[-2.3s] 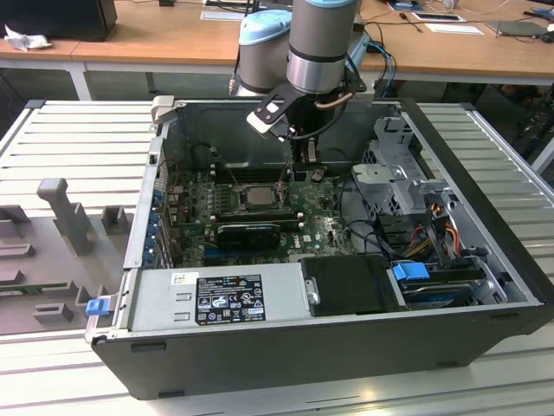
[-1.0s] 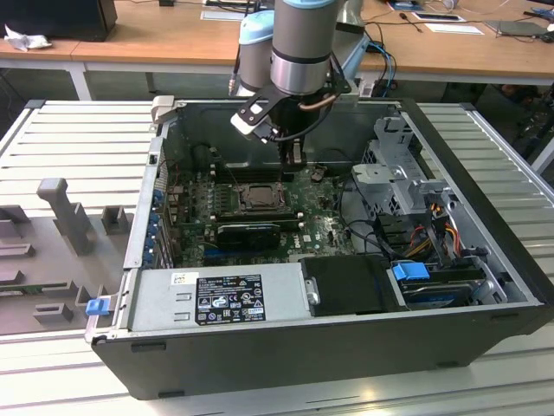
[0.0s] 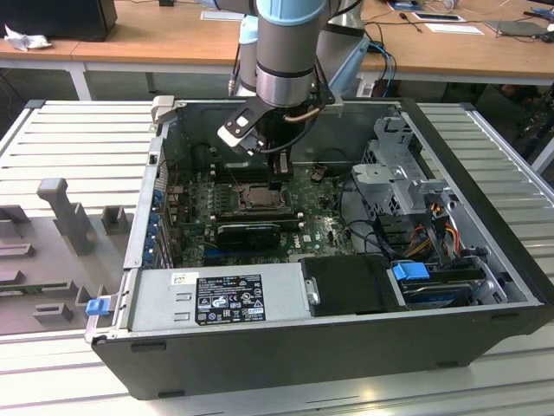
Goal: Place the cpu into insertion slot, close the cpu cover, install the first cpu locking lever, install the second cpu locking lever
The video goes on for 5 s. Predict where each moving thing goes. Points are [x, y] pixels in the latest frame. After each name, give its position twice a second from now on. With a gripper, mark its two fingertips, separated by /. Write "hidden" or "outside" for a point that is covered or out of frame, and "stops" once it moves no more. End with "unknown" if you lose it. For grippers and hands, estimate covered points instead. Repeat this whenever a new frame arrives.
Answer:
gripper: [273, 190]/[273, 189] [267, 190]/[267, 190] [263, 190]/[263, 190] [261, 189]/[261, 189] [261, 185]/[261, 184] [261, 176]/[261, 176] [262, 171]/[262, 171] stops

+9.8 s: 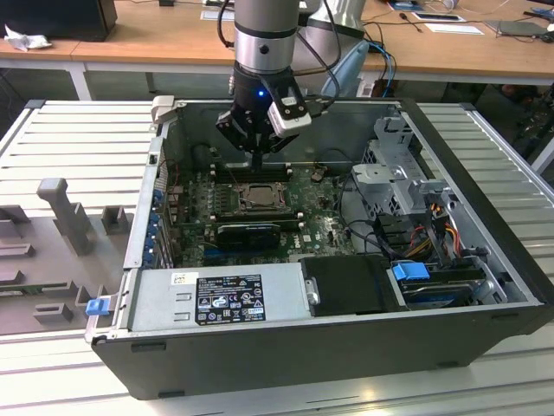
gripper: [255, 170]/[255, 170] [254, 170]/[254, 170] [256, 171]/[255, 171] [247, 172]/[247, 172] [235, 173]/[234, 173] [226, 174]/[225, 174] [218, 173]/[218, 173] [216, 171]/[216, 171] [216, 167]/[215, 167] stops

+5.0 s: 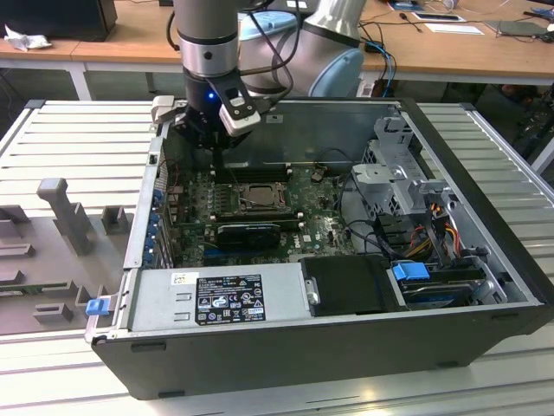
thin metal CPU locking lever: [234, 176] [234, 176] [235, 175] [235, 175] [236, 175] [237, 174] [239, 174] [248, 176] [256, 177] stops
gripper: [219, 165]/[219, 165] [220, 165]/[220, 165] [222, 165]/[222, 165] [224, 165]/[224, 165] [227, 165]/[226, 165] [230, 165]/[230, 165] [233, 165]/[232, 165] [237, 165]/[237, 165] [241, 165]/[241, 165] [244, 165]/[244, 165] [246, 165]/[246, 165]

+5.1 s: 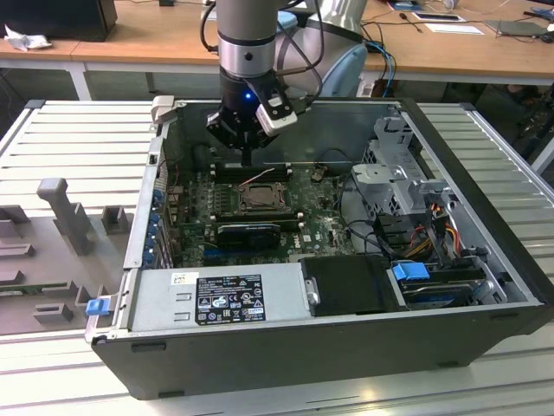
gripper: [247, 165]/[246, 165] [250, 165]/[249, 165] [252, 165]/[252, 165] [256, 165]/[256, 165] [259, 165]/[258, 165] [262, 165]/[261, 165] [265, 165]/[264, 165] [268, 165]/[267, 165] [270, 165]/[270, 165] [267, 166]/[267, 166] [264, 167]/[264, 167]

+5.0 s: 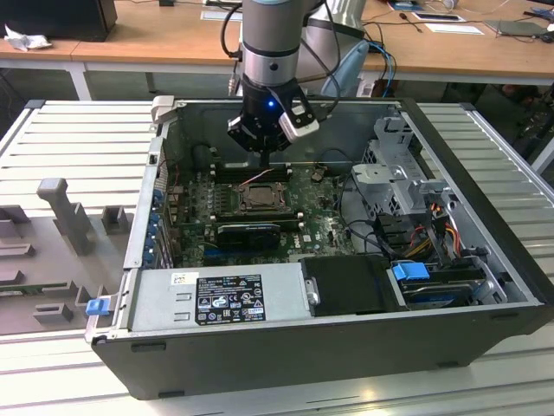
gripper: [264, 167]/[264, 167] [265, 168]/[264, 168] [263, 170]/[263, 170] [262, 172]/[262, 172] [263, 172]/[262, 172] [265, 176]/[265, 176] [267, 179]/[267, 179] stops

